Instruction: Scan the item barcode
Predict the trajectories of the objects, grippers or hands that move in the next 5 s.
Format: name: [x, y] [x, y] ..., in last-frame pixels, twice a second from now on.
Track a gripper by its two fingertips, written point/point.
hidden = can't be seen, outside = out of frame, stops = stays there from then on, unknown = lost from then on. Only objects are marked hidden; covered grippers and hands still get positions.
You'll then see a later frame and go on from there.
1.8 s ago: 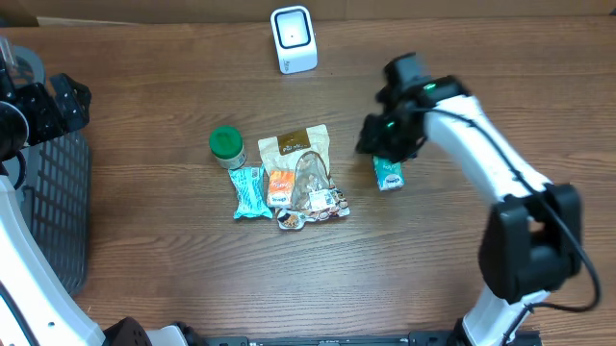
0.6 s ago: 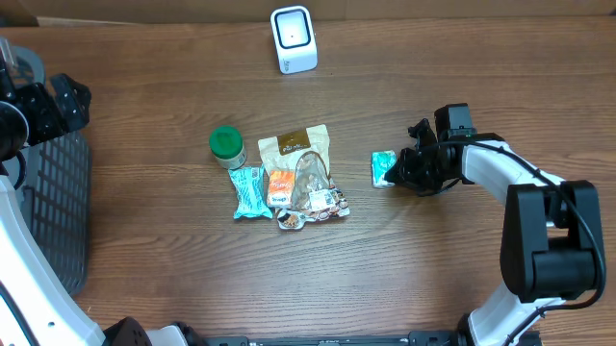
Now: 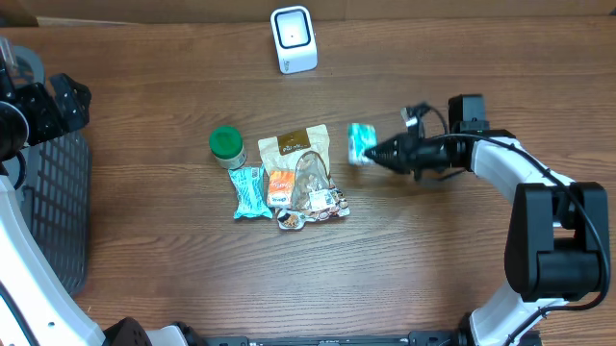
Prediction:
small teal tissue pack: [362, 143] [360, 112] [354, 104] [340, 121] [361, 104] [338, 72] [315, 41] [299, 18] [311, 33] [324, 47] [363, 74]
robot's right gripper: [366, 154]/[366, 154] [366, 127]/[366, 127] [365, 114]/[365, 114] [339, 146]/[339, 147] [376, 86]/[377, 87] outside [313, 11]/[314, 10] [303, 28]/[303, 27] [298, 29]/[299, 28] [291, 51]/[291, 50] [385, 96]/[387, 96]

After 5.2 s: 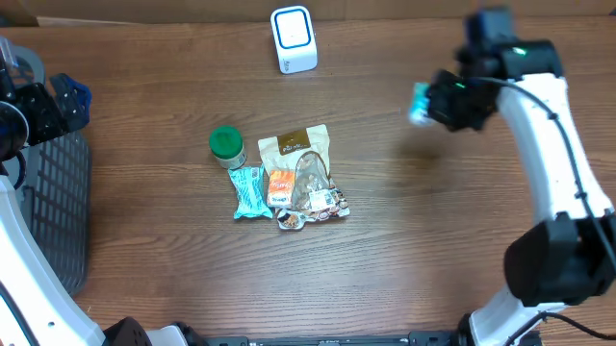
small teal tissue pack: [421, 104] [463, 154] stops
small orange tissue pack: [280, 187] [280, 187] [280, 187] [280, 187] [280, 187] [280, 187] [281, 192] [288, 198] [327, 185] [357, 172] [371, 166]
robot's right gripper: [437, 121]/[438, 122] [465, 154]/[474, 165] [435, 131]/[449, 142] [309, 162]/[324, 164] [282, 193]/[300, 197] [281, 194]/[298, 198] [280, 202]/[290, 204] [293, 208]/[295, 208] [342, 192]/[344, 192] [373, 172]/[375, 171] [376, 185]/[398, 152]

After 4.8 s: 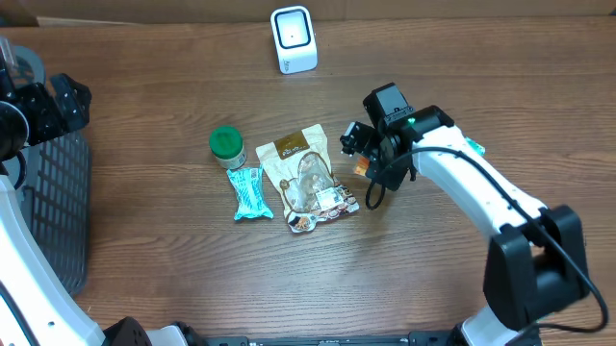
small orange tissue pack: [368, 165] [376, 167] [376, 167] [376, 167] [378, 171] [393, 181] [403, 178] [404, 175] [404, 175] [404, 176] [398, 179]
robot's right gripper: [383, 171]/[384, 169] [364, 140]/[404, 131] [357, 133]/[364, 137] [366, 137]/[371, 142] [354, 150]/[359, 152] [361, 190]/[367, 191] [402, 167]/[409, 168] [405, 158]/[432, 163] [402, 169]/[424, 172] [411, 176]/[426, 181] [408, 184]/[409, 184]

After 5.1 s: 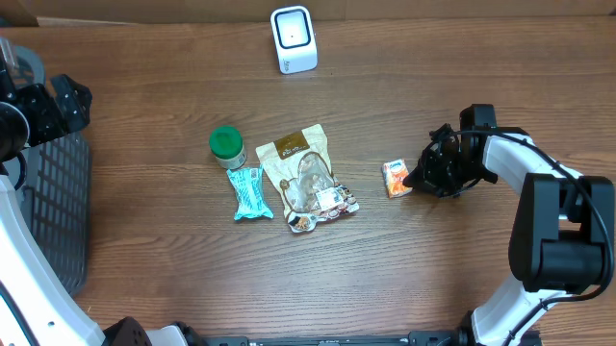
small orange tissue pack: [397, 179] [369, 133] [350, 106] [329, 86] [308, 104] [296, 125] [306, 69] [298, 43] [290, 17] [298, 13] [262, 35]
robot's right gripper: [406, 185]/[407, 185] [378, 143]/[378, 143] [374, 114]/[374, 114] [339, 96]/[339, 96] [320, 104]/[320, 104] [310, 151]/[310, 152] [328, 53]/[328, 53] [296, 4]/[296, 4] [299, 27]/[299, 27] [306, 24]/[306, 23] [285, 56]/[285, 55]

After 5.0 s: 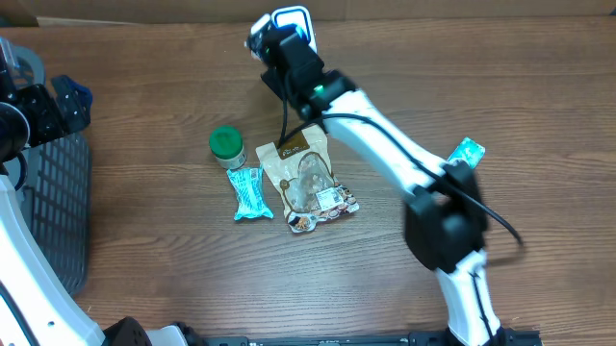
small orange tissue pack: [262, 35] [356, 93] [432, 145] [434, 161] hidden [434, 166] stops
beige and brown snack pouch: [306, 178] [306, 178] [306, 178] [306, 178] [306, 178] [306, 178] [306, 178] [307, 176] [313, 165] [323, 161] [323, 163]
robot's right gripper: [285, 56]/[285, 55] [401, 87]/[401, 87] [438, 142]/[446, 145] [396, 138]/[427, 148] [324, 164]/[344, 166] [282, 204]/[301, 204] [266, 222]/[288, 221] [285, 227]/[307, 227] [337, 177]/[357, 182] [337, 112]/[357, 122] [279, 115]/[303, 121]

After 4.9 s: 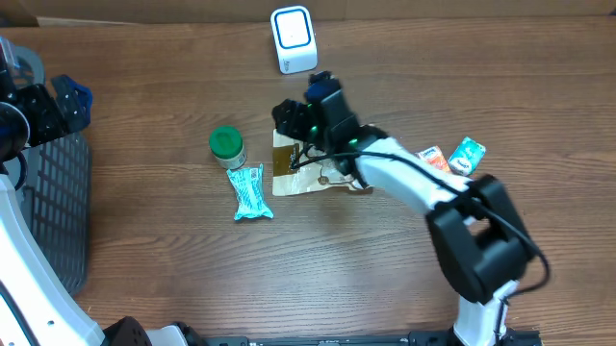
beige and brown snack pouch: [323, 161] [323, 169] [329, 177] [337, 185] [333, 185] [306, 177] [290, 179] [279, 184] [271, 184] [263, 184] [258, 185]
teal wrapped packet with crimped ends: [249, 192] [249, 192] [249, 192] [249, 192] [249, 192] [247, 195] [240, 197] [231, 200] [223, 199] [215, 198] [210, 198]
green-lidded jar: [227, 147] [227, 147] [227, 147] [227, 147] [227, 147] [227, 147] [227, 147] [227, 147] [222, 147] [217, 146] [214, 146]
robot's right gripper: [277, 113]/[301, 120] [284, 132]/[307, 139] [294, 178]/[317, 181] [368, 158]/[393, 170] [351, 179]/[368, 187] [312, 162]/[327, 167] [300, 157]/[313, 161] [291, 171]/[302, 175] [277, 175]/[285, 177] [263, 177]/[271, 178] [257, 177]/[265, 178]

